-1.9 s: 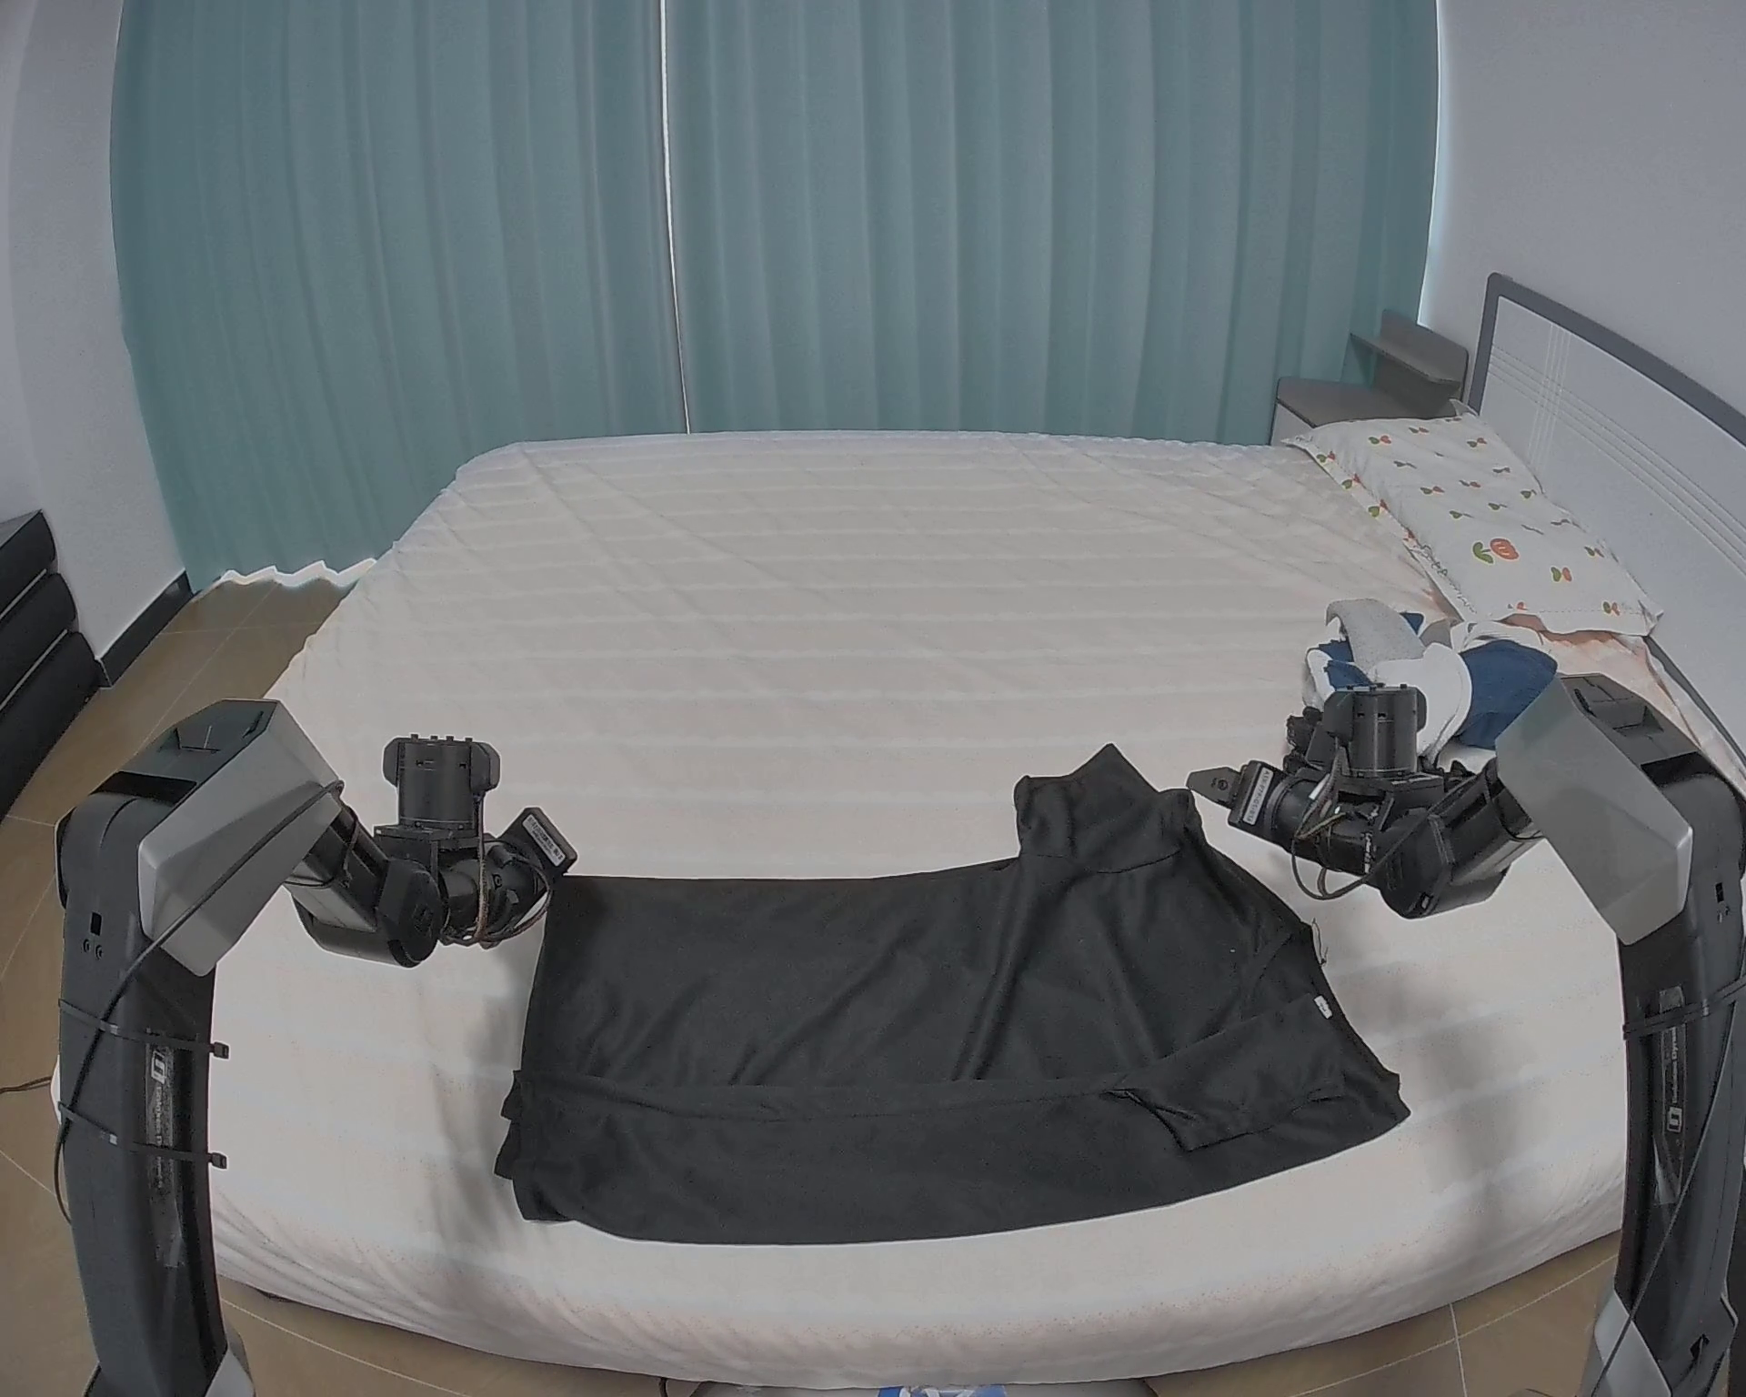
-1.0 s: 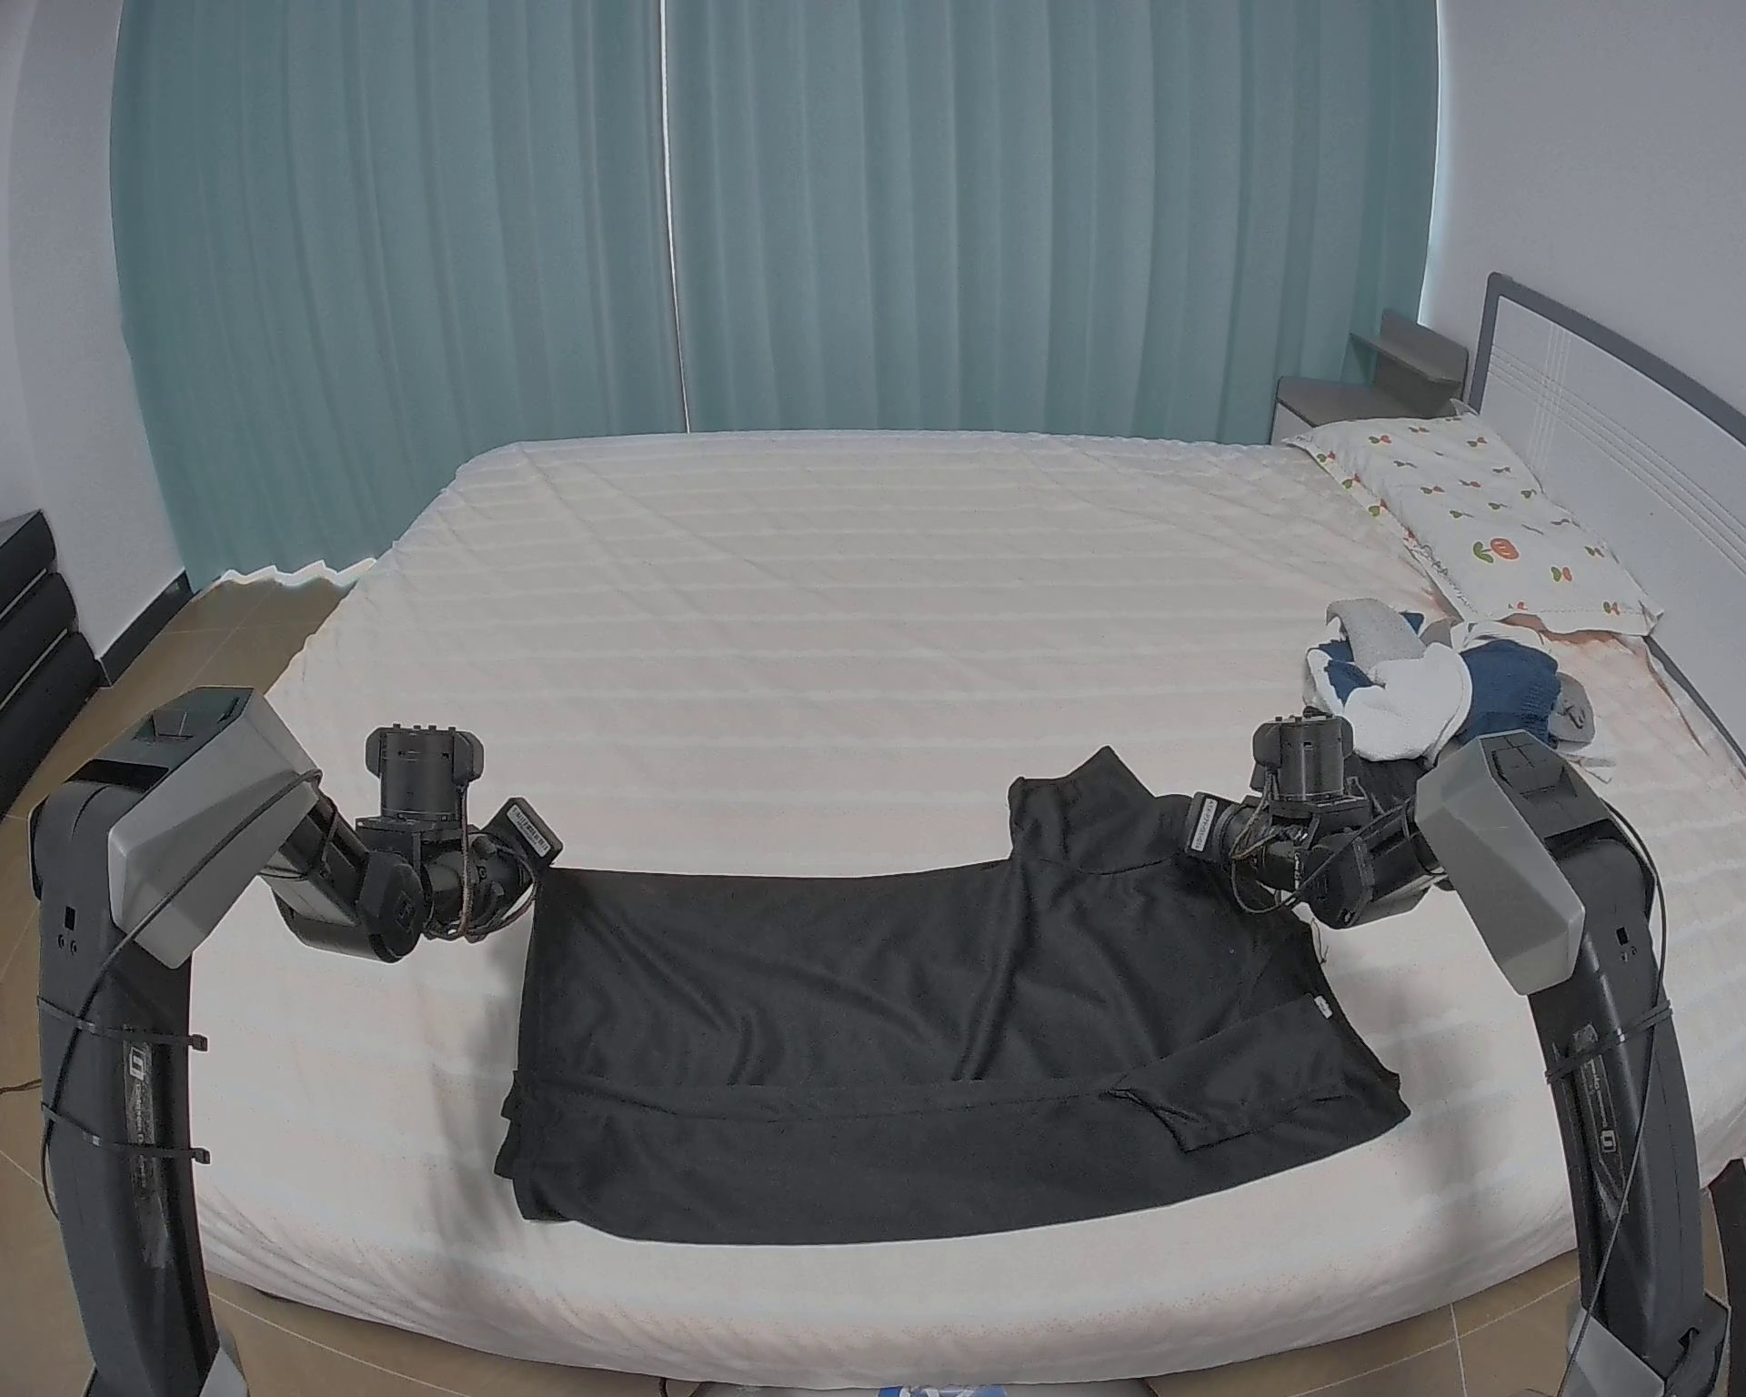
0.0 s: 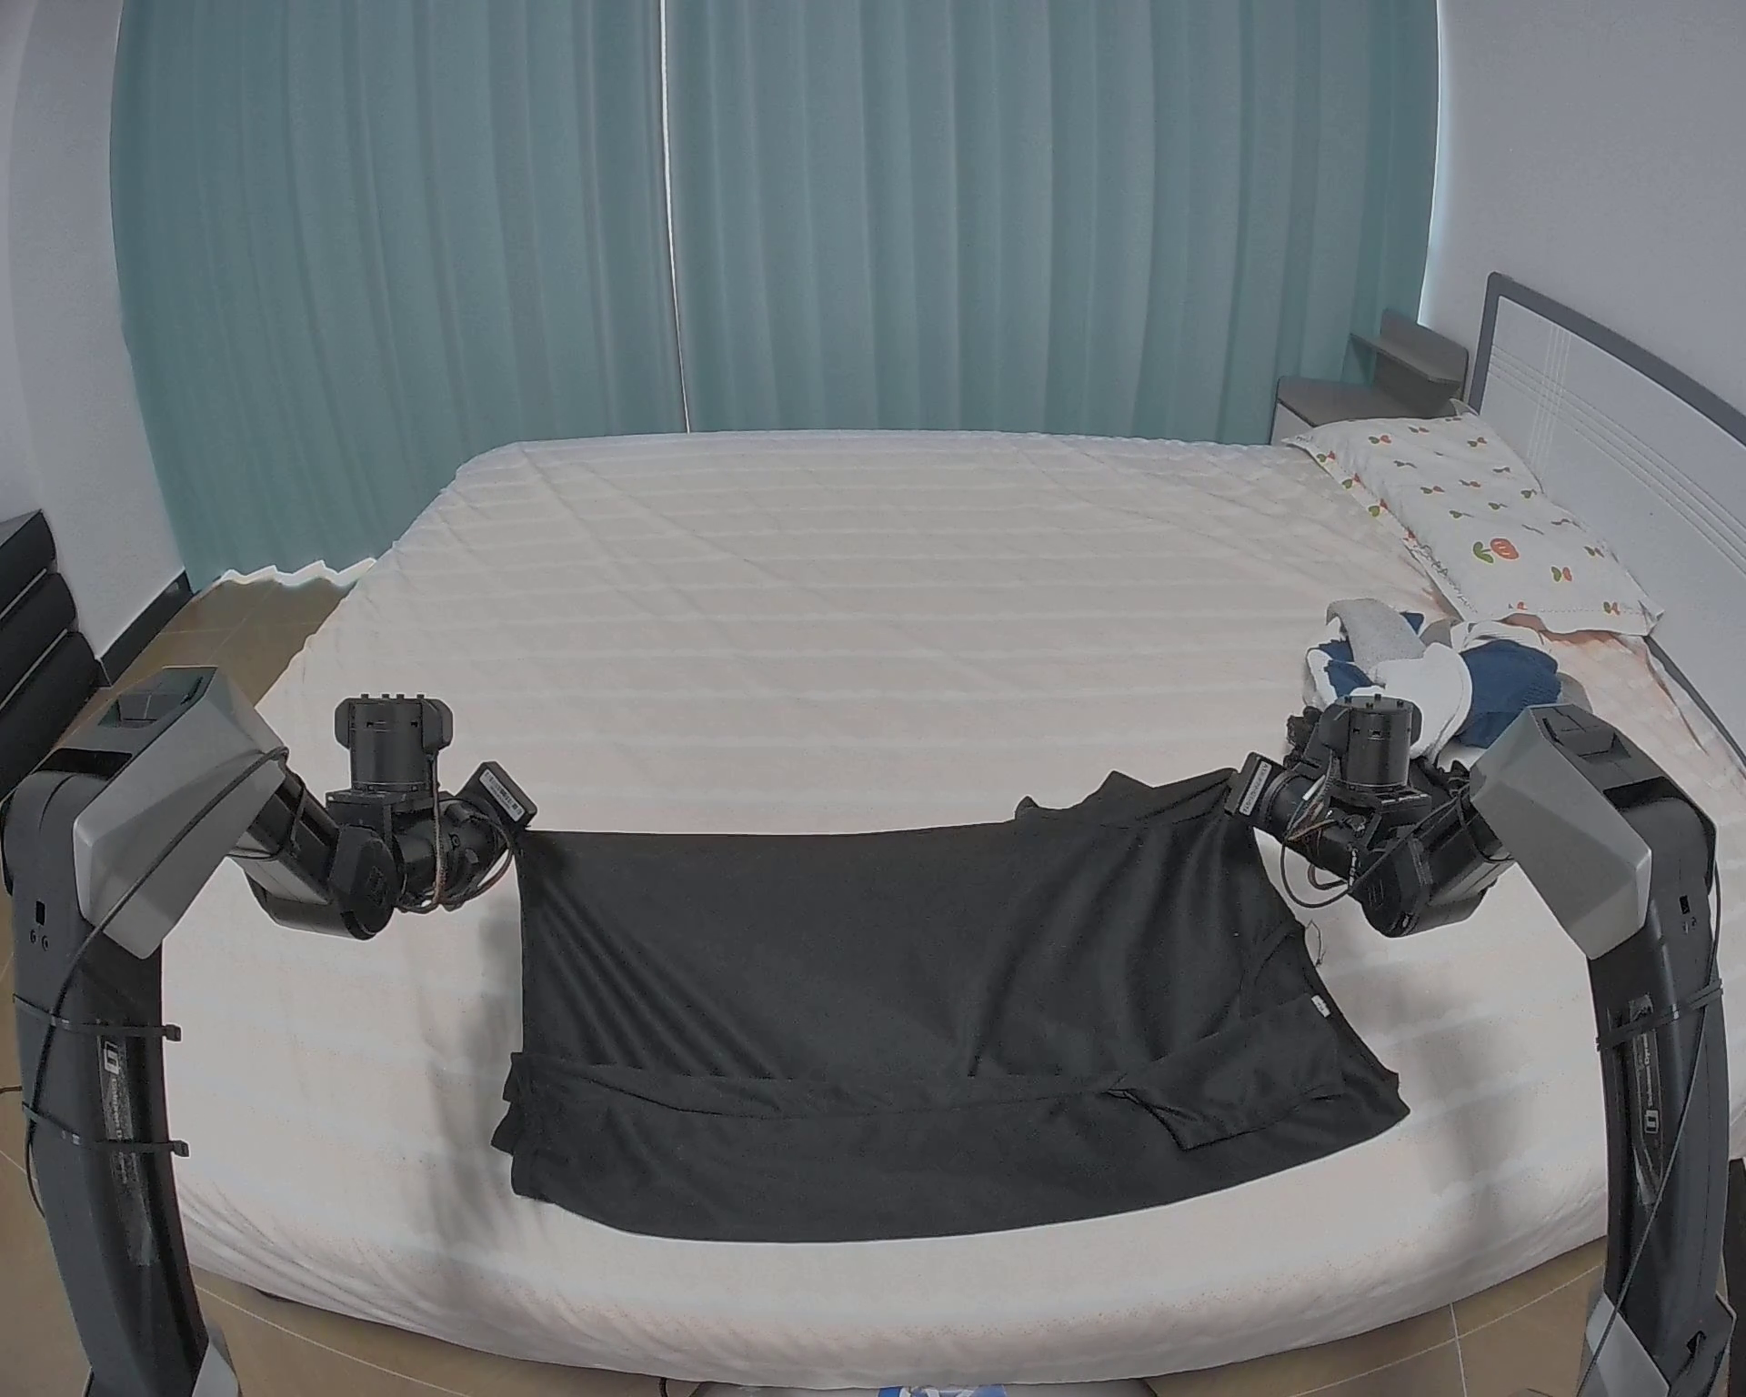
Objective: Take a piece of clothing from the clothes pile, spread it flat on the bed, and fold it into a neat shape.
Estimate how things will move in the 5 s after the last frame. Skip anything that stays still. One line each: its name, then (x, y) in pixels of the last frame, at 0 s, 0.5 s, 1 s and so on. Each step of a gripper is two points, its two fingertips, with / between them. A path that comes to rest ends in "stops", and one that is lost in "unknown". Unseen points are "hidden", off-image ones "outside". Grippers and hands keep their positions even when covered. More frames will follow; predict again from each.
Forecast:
black shirt: (938, 1012) (936, 1018) (930, 1012) (923, 1011) (923, 1020) (929, 1042) (943, 1063) (951, 1073) stops
robot's left gripper: (518, 824)/(523, 819) (512, 821)/(517, 815) (515, 826)/(520, 820) (485, 818)/(489, 813) (489, 851)/(494, 846) (485, 896)/(490, 892) (485, 952)/(491, 950) (486, 1005)/(492, 1005) (503, 1052)/(509, 1052) (464, 1054)/(542, 1051) (430, 1020)/(516, 985)
robot's right gripper: (1242, 771)/(1246, 773) (1231, 776)/(1236, 778) (1248, 788)/(1252, 791) (1246, 787)/(1250, 789) (1251, 810)/(1255, 812) (1268, 845)/(1273, 847) (1278, 914)/(1282, 915) (1293, 957)/(1297, 958) (1293, 997)/(1298, 997) (1277, 998)/(1311, 999) (1294, 932)/(1363, 959)

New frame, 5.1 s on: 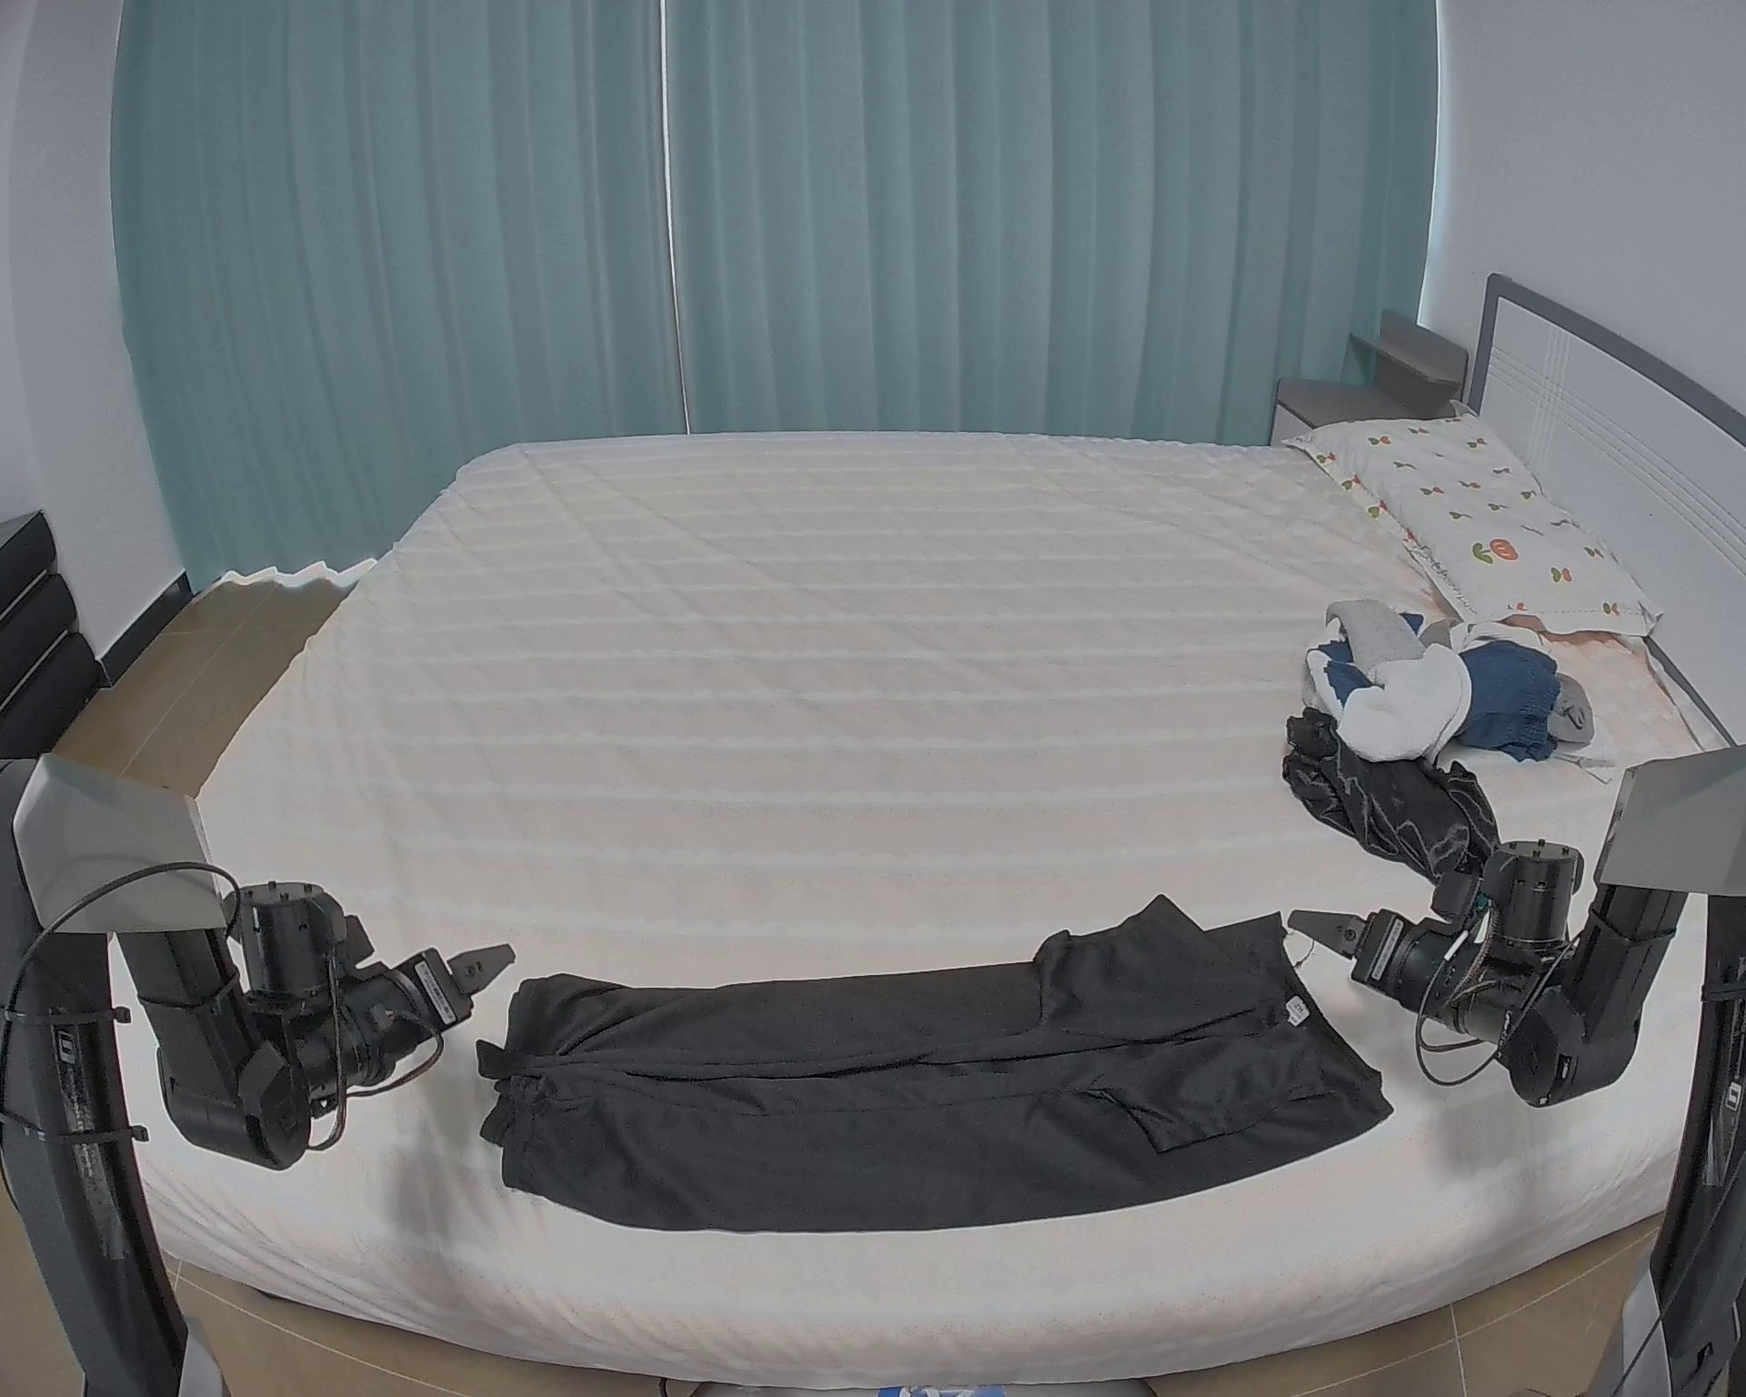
robot's left gripper: (428, 997)/(509, 953) (507, 958)/(582, 894) (516, 986)/(597, 928) (516, 999)/(594, 952) (523, 970)/(527, 967) (495, 947)/(499, 943) (495, 951)/(498, 948) (495, 952)/(499, 948) (495, 953)/(499, 949) (487, 964)/(509, 942) (463, 985)/(535, 914)
robot's right gripper: (1296, 910)/(1360, 946) (1260, 864)/(1310, 921) (1248, 886)/(1297, 942) (1248, 890)/(1296, 946) (1247, 891)/(1296, 948) (1253, 880)/(1299, 941) (1247, 874)/(1301, 934) (1255, 900)/(1265, 909) (1278, 885)/(1282, 888) (1263, 881)/(1293, 911) (1224, 850)/(1290, 898)

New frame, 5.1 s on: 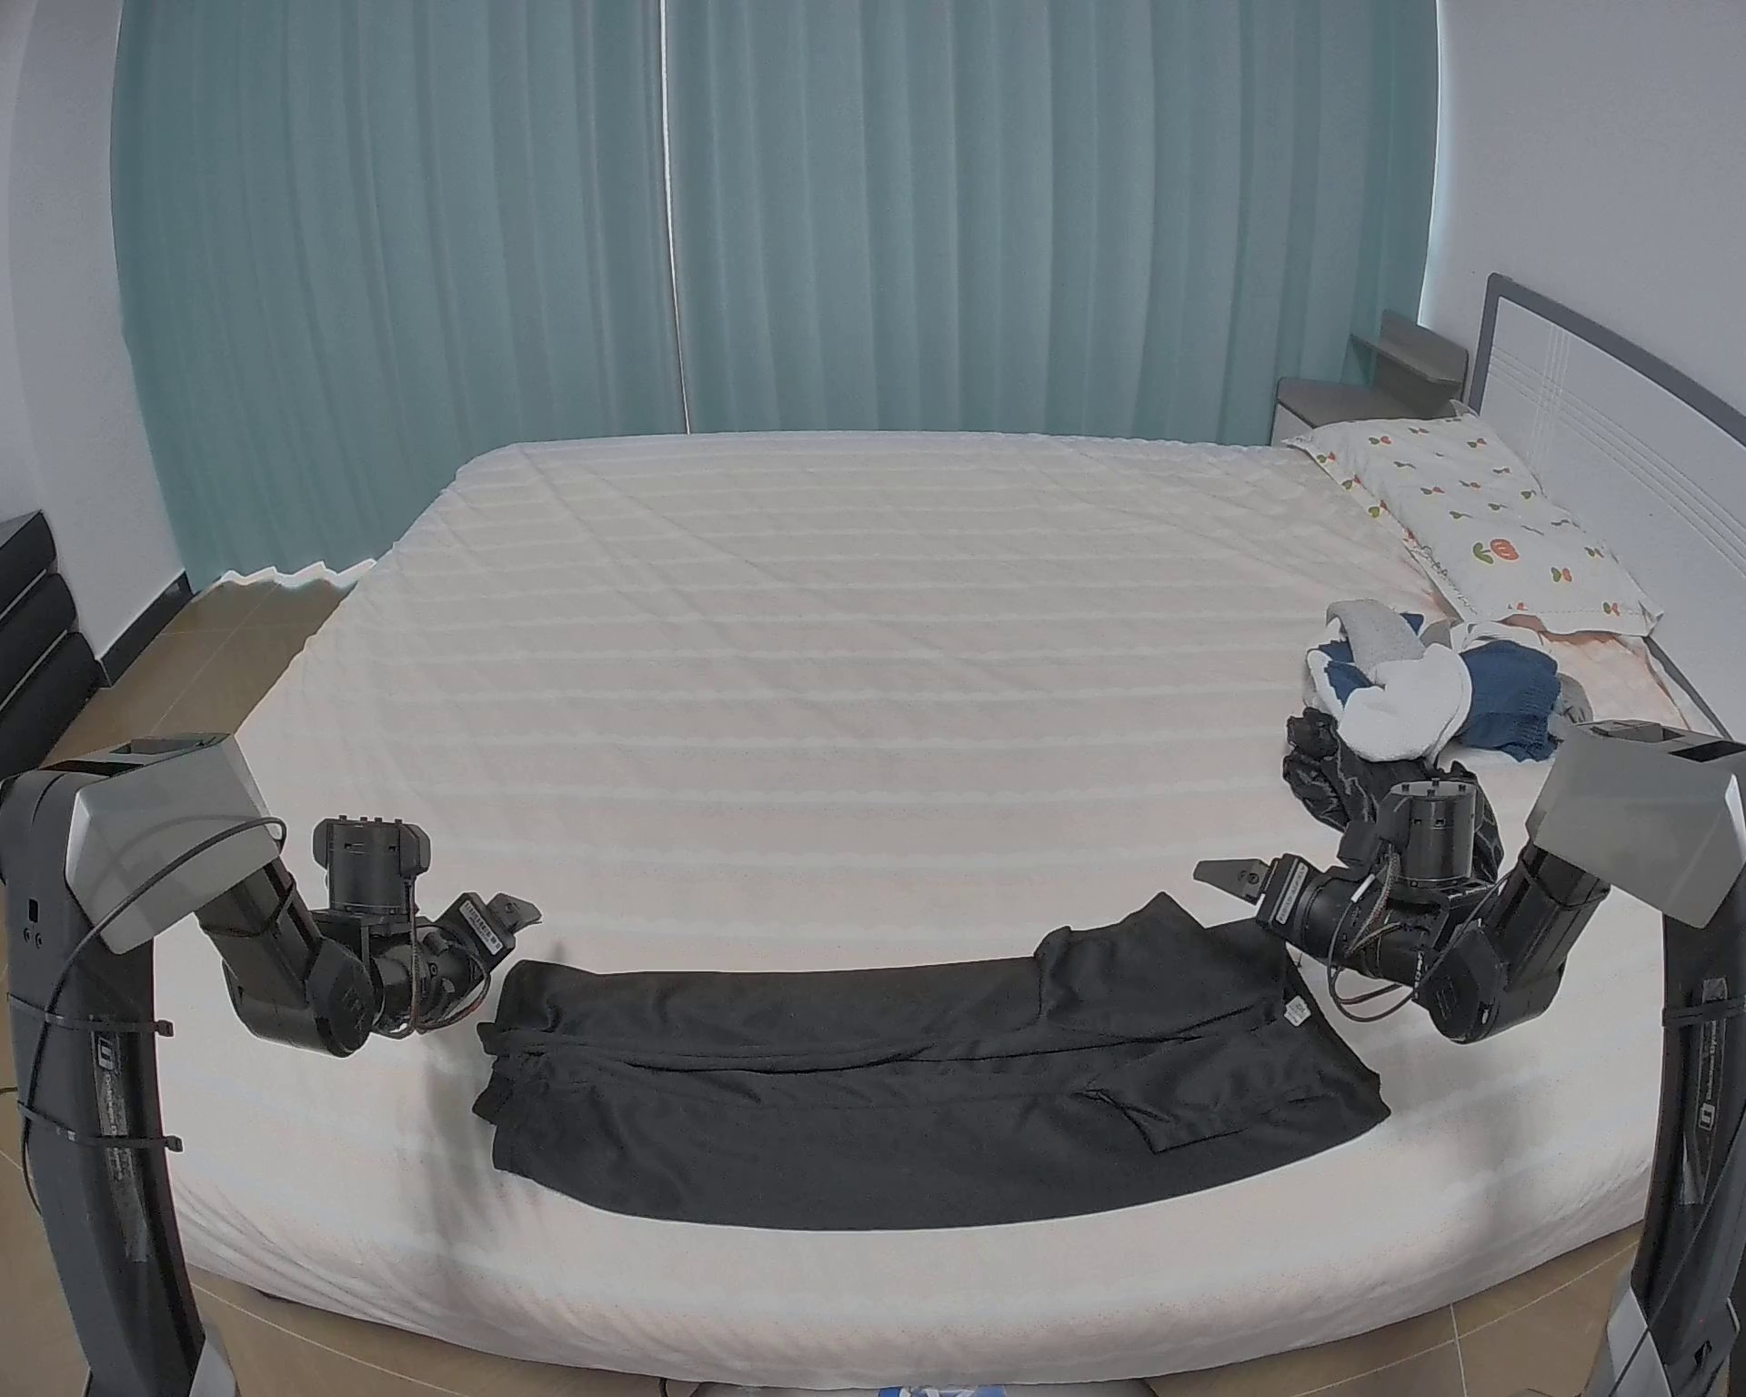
black shirt: (941, 1075) (941, 1075) (941, 1075) (941, 1075) (941, 1068) (941, 1050) (940, 1039) stops
robot's left gripper: (463, 985)/(534, 914) (463, 985)/(534, 914) (463, 985)/(534, 914) (463, 985)/(534, 914) (453, 969)/(525, 895) (444, 1031)/(516, 950) (477, 1080)/(562, 1016) (500, 1108)/(535, 1088) (474, 1127)/(480, 1125) (412, 1117)/(511, 1073) (477, 1028)/(560, 974)
robot's right gripper: (1207, 859)/(1276, 904) (1173, 922)/(1238, 948) (1224, 947)/(1228, 949) (1238, 965)/(1250, 969) (1244, 943)/(1317, 982) (1310, 940)/(1359, 1011) (1303, 995)/(1348, 1071) stops

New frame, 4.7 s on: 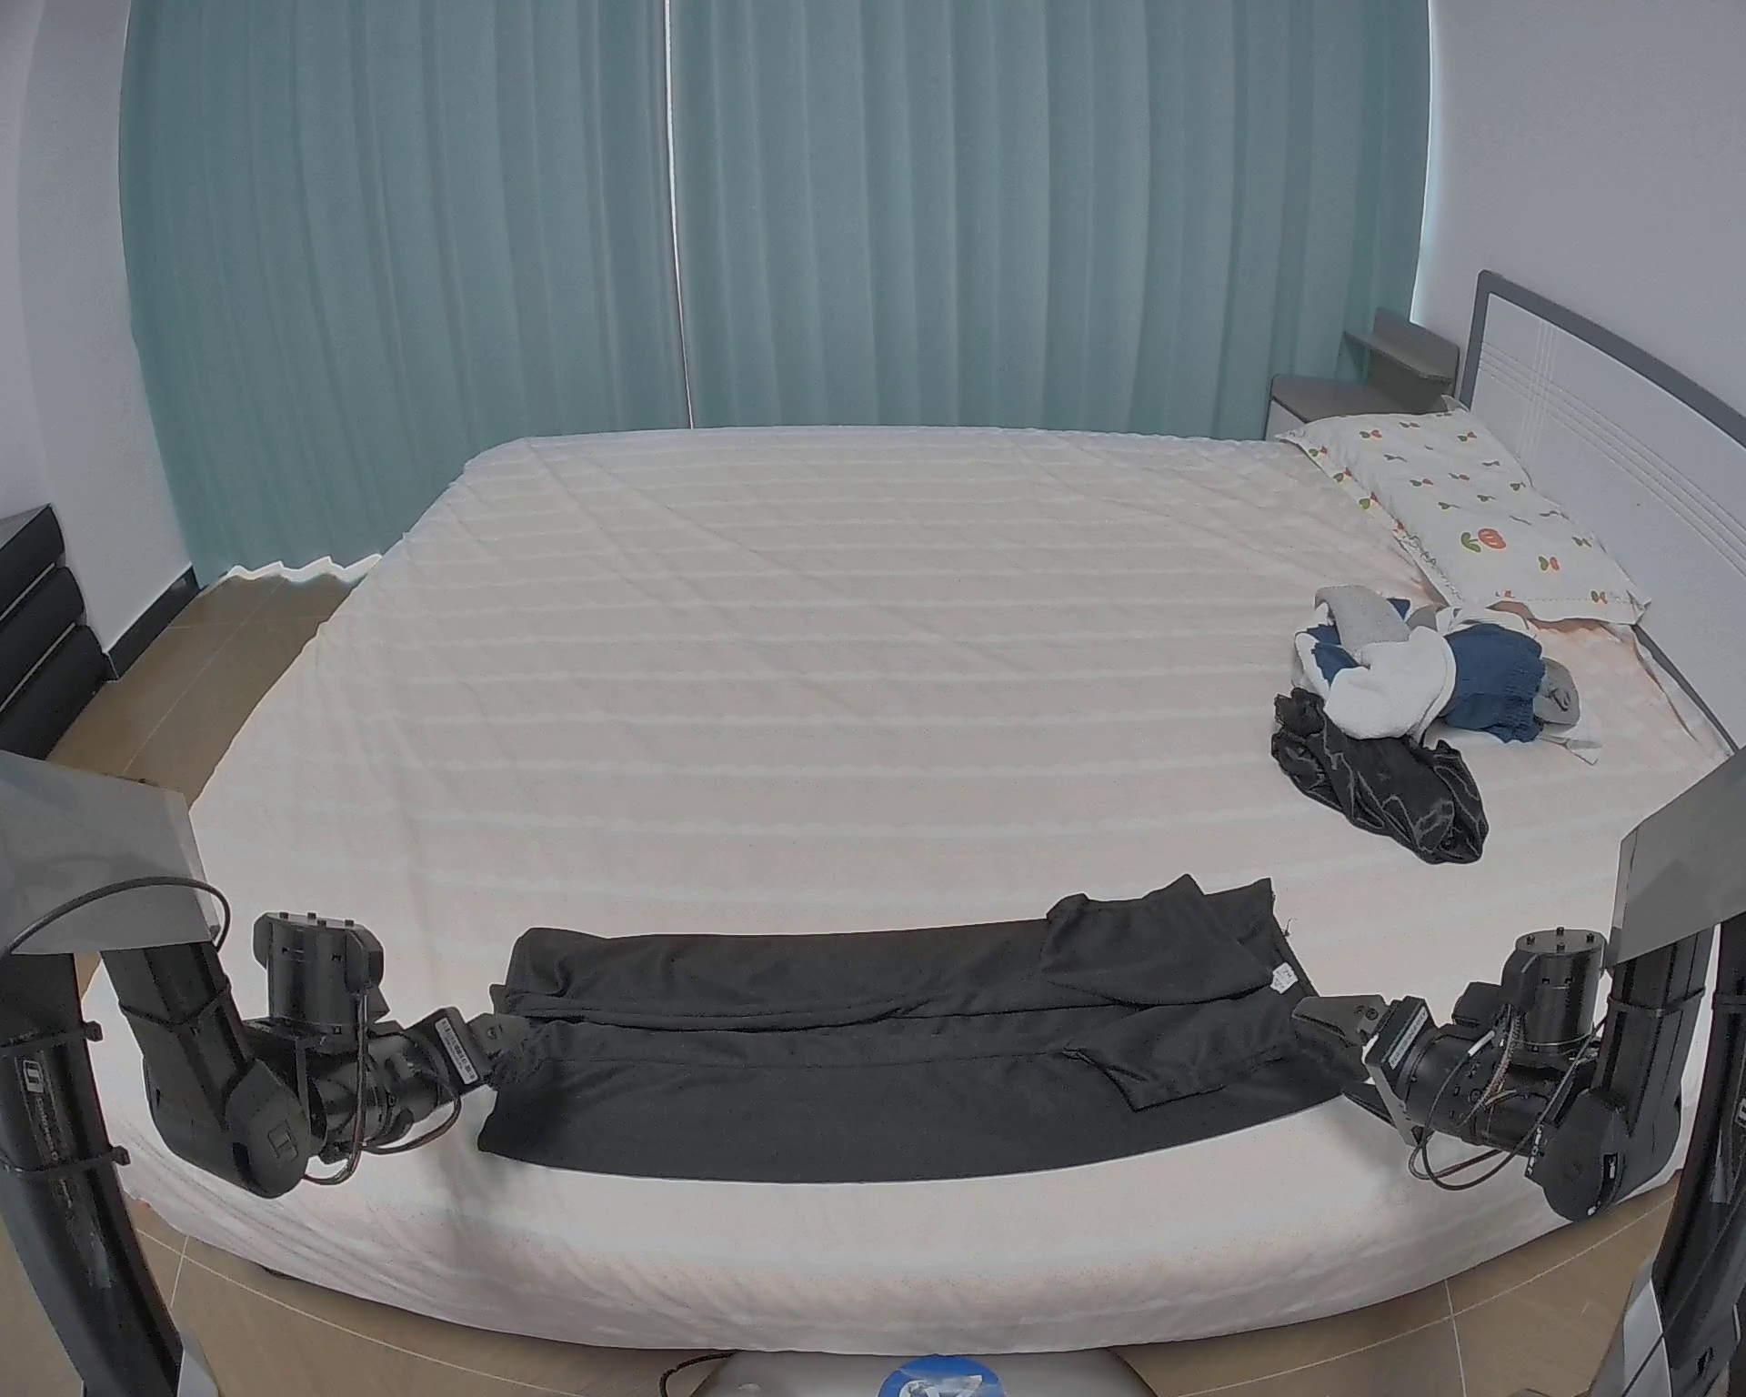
robot's left gripper: (433, 1078)/(525, 1027) (490, 1029)/(575, 980) (507, 1046)/(568, 1023) (507, 1041)/(512, 1039) (475, 1046)/(542, 1010) (453, 1013)/(524, 942) (515, 958)/(575, 874) (487, 999)/(560, 925) (482, 949)/(544, 860) (521, 1005)/(602, 937) (505, 1009)/(583, 936)

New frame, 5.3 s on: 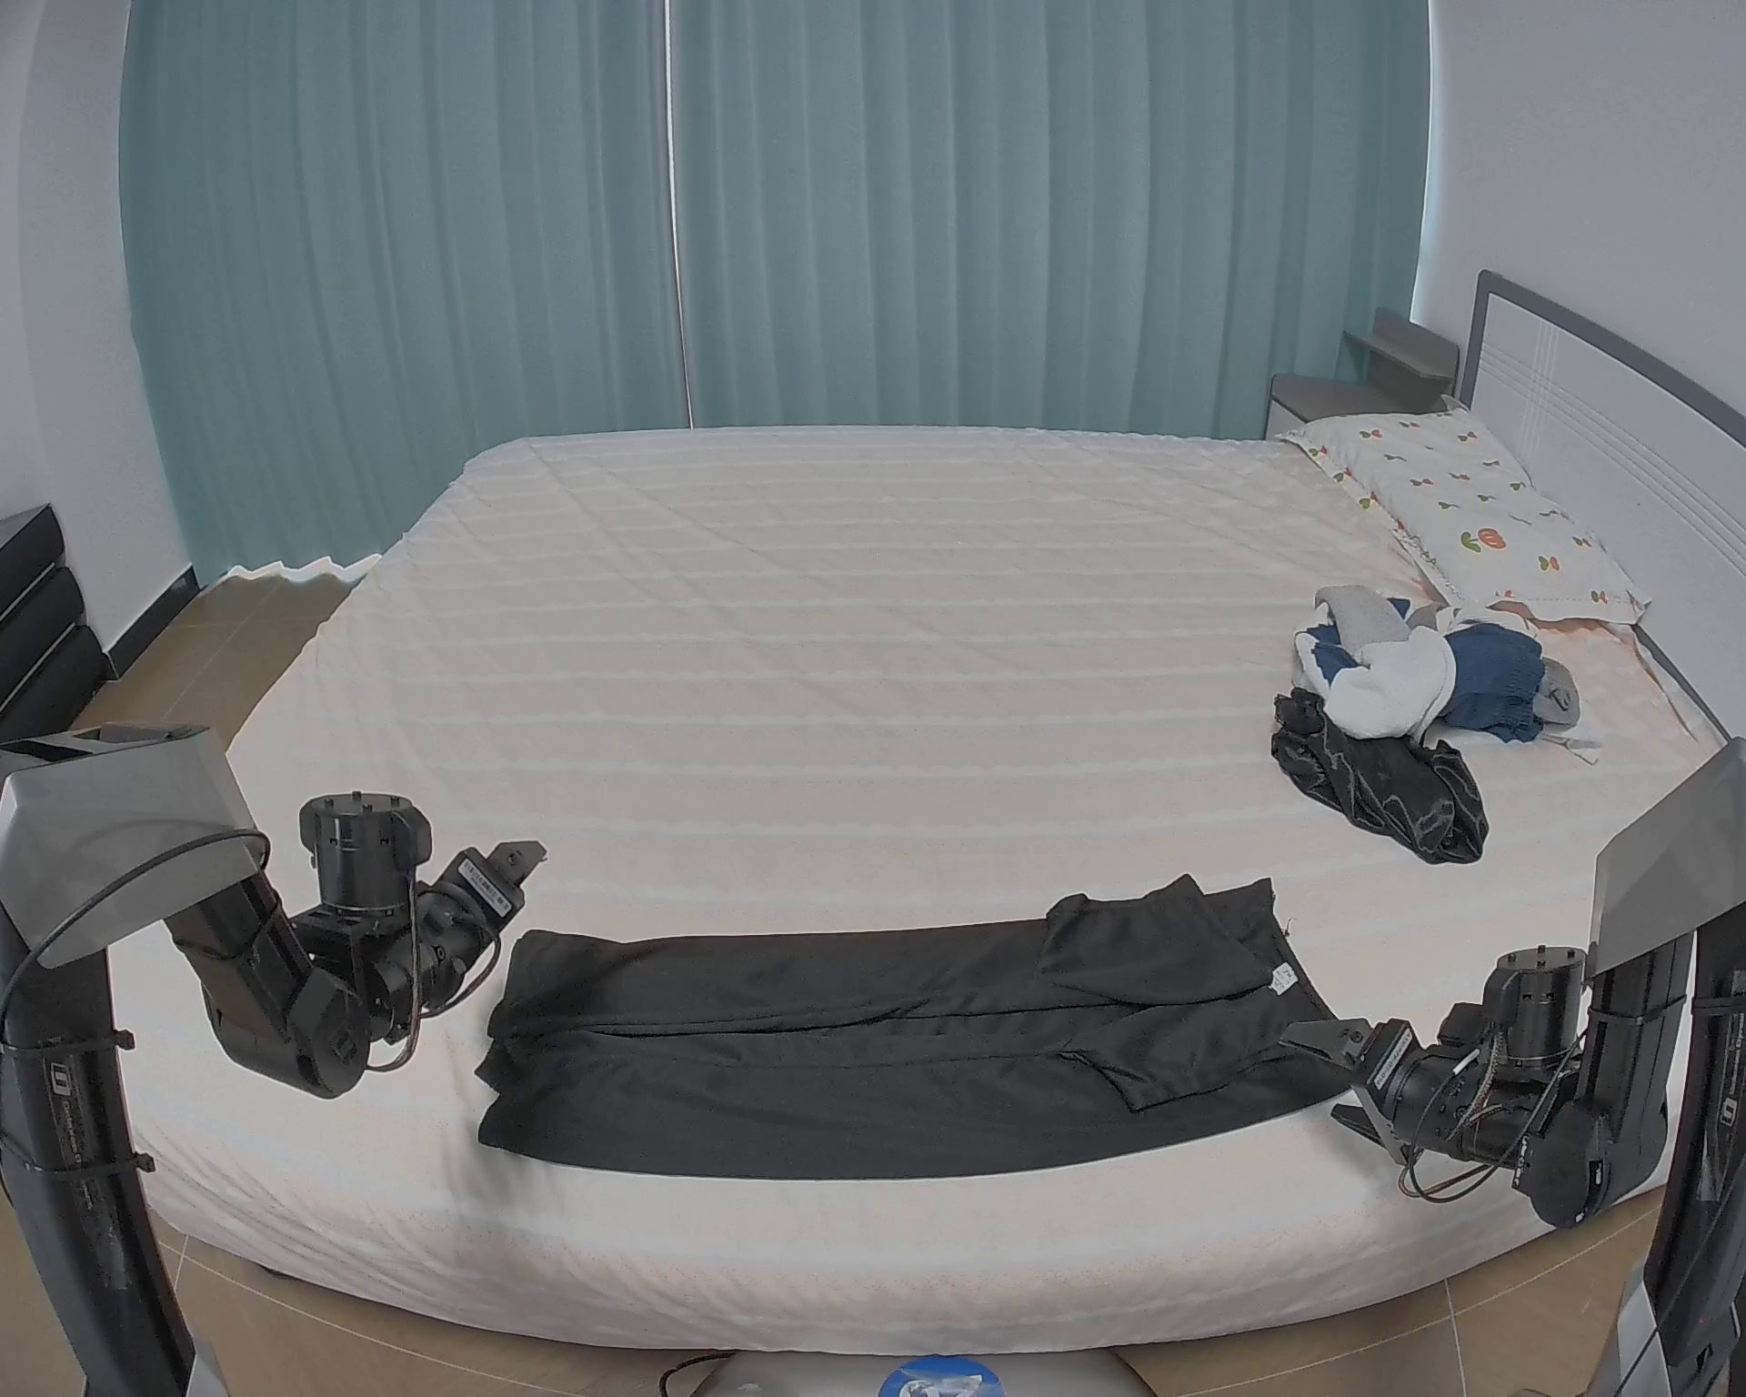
black shirt: (933, 1034) (933, 1034) (933, 1034) (932, 1034) (931, 1034) (930, 1029) (921, 1004) (900, 995) (857, 1005) stops
robot's left gripper: (471, 935)/(542, 852) (508, 941)/(583, 872) (503, 968)/(580, 905) (520, 942)/(524, 938) (504, 949)/(524, 931) (471, 976)/(546, 907) (474, 957)/(544, 884) (485, 945)/(557, 872) (433, 945)/(518, 893) (418, 934)/(504, 895) (420, 975)/(512, 960)
robot's right gripper: (1292, 1026)/(1338, 1100) (1290, 1027)/(1337, 1101) (1288, 1031)/(1335, 1105) (1286, 1033)/(1334, 1106) (1286, 1033)/(1334, 1106) (1308, 1013)/(1352, 1090) (1324, 989)/(1365, 1068) (1326, 986)/(1366, 1065) (1320, 992)/(1361, 1071) stops

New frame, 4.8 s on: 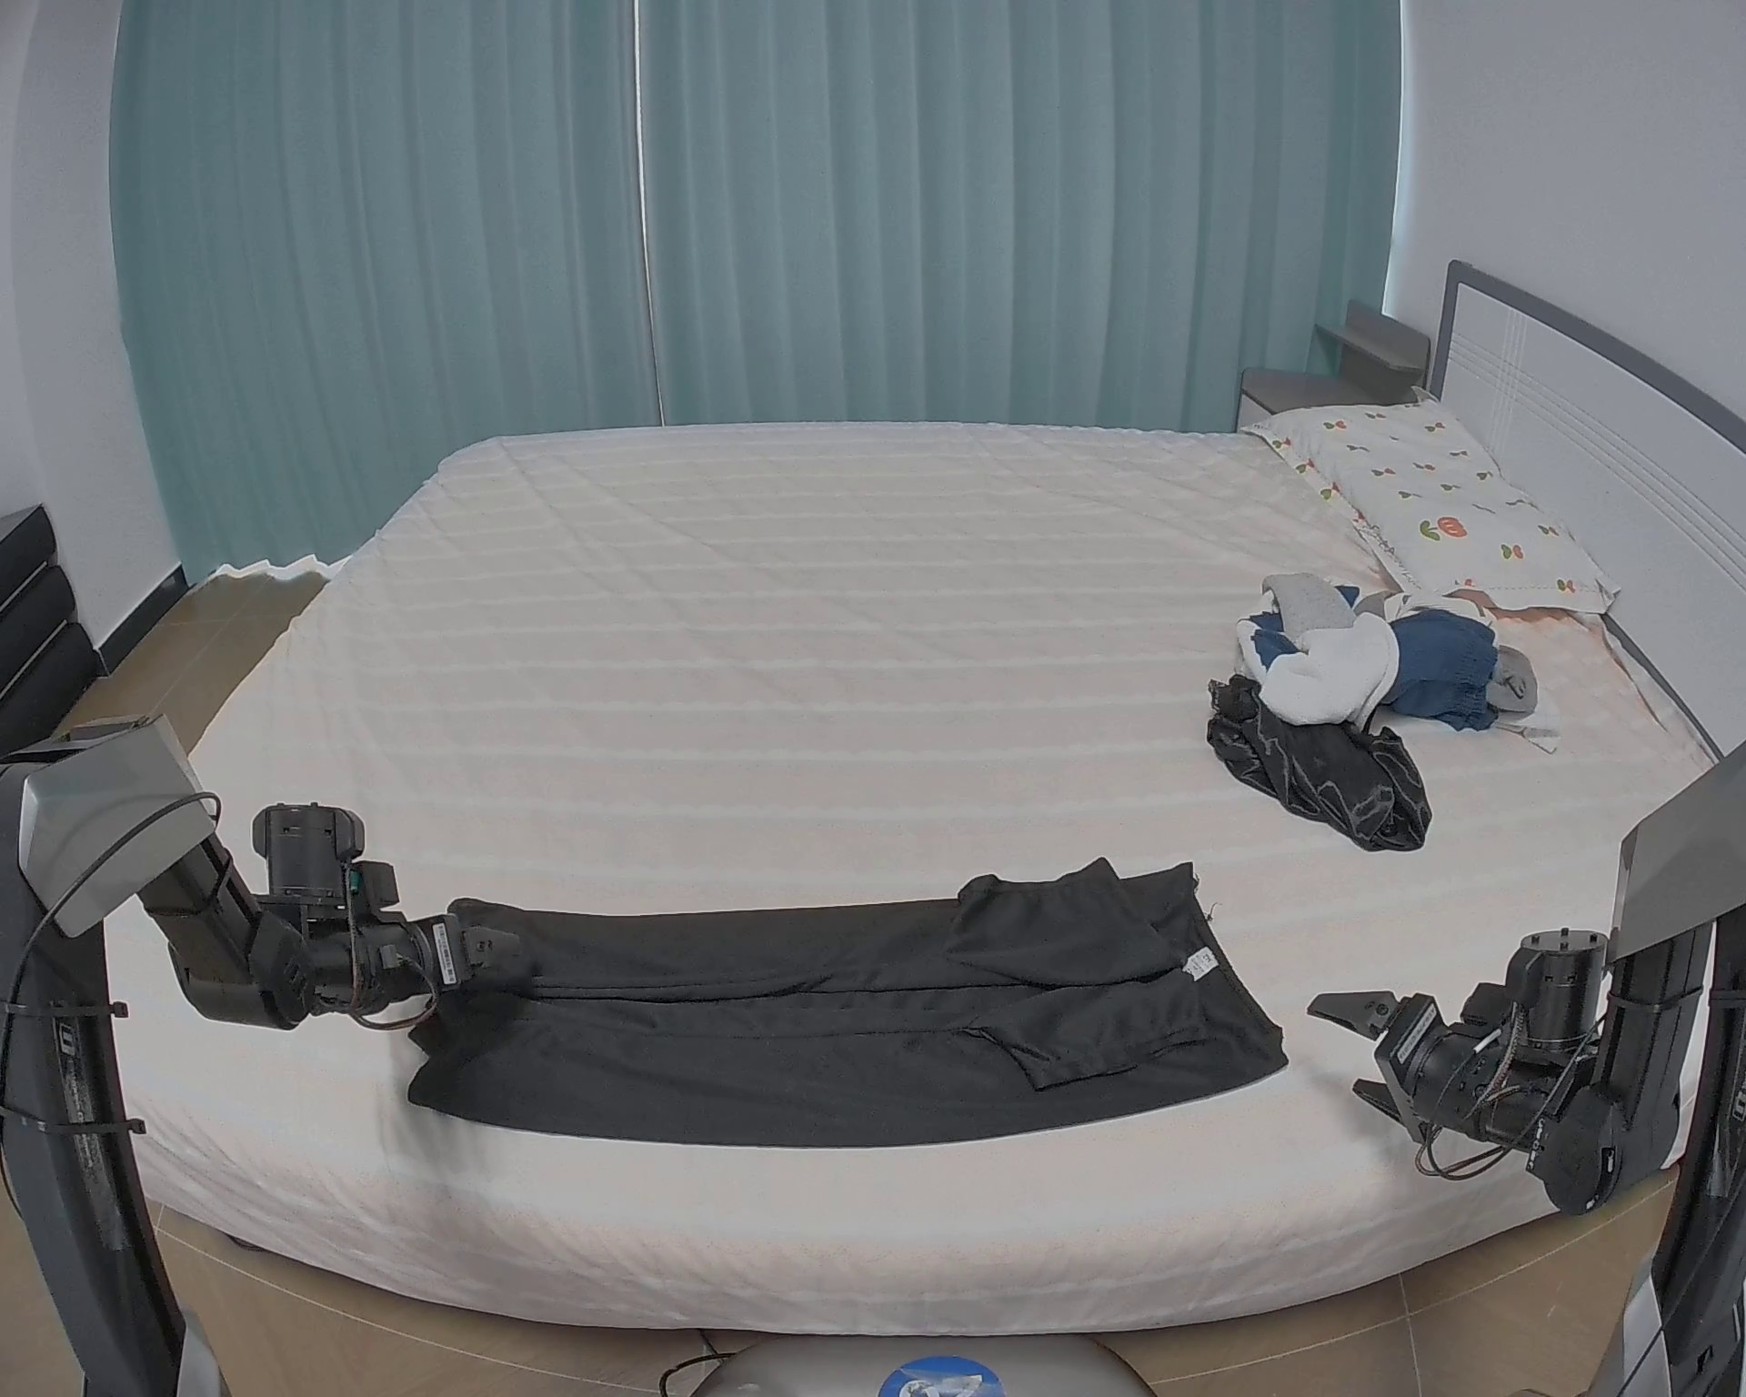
black shirt: (857, 1010) (857, 1010) (856, 1010) (854, 1009) (854, 1008) (854, 1011) (855, 1030) (856, 1048) (859, 1060) (857, 1042) (861, 1024)
robot's left gripper: (427, 961)/(516, 943) (432, 984)/(524, 970) (455, 988)/(526, 978) (481, 970)/(488, 969) (478, 959)/(485, 958) (475, 951)/(481, 949) (467, 957)/(474, 955) (488, 958)/(495, 956) (491, 958)/(498, 956) (493, 959)/(499, 956) (509, 934)/(516, 931)

